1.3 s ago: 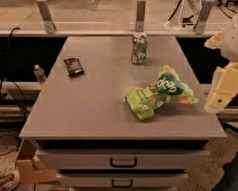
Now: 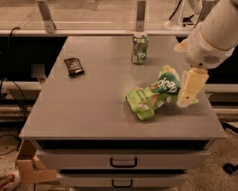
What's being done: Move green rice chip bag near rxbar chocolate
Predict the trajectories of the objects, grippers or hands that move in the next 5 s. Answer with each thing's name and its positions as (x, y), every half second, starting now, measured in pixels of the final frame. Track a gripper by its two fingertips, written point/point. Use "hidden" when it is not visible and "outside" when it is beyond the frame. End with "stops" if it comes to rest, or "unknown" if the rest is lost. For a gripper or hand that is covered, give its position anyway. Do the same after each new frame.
green rice chip bag: (161, 93) (161, 93) (161, 93) (159, 92) (160, 87) (163, 80) (164, 72) (161, 68) (145, 66) (130, 64) (118, 62)
robot gripper with yellow fingers: (182, 105)/(175, 50) (176, 104)/(167, 53) (170, 105)/(160, 56) (162, 98)/(155, 72) (160, 90)/(156, 73) (161, 80)/(158, 68) (162, 72)/(160, 60) (159, 67)/(157, 55) (144, 66)/(142, 54) (130, 63)/(129, 52) (118, 62)/(117, 51)

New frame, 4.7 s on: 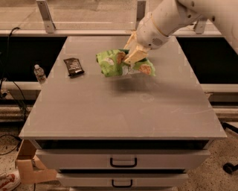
green rice chip bag: (125, 63) (116, 61) (109, 59) (104, 57) (99, 57) (91, 55) (88, 57) (87, 57) stops
robot gripper with yellow fingers: (126, 62)/(124, 51) (116, 61)/(115, 50) (110, 59)/(108, 48) (106, 57)/(104, 46) (100, 56)/(99, 46) (93, 54)/(92, 44) (89, 57)/(88, 46) (88, 61)/(87, 45) (87, 65)/(86, 43) (93, 71)/(86, 36) (98, 73)/(89, 34)

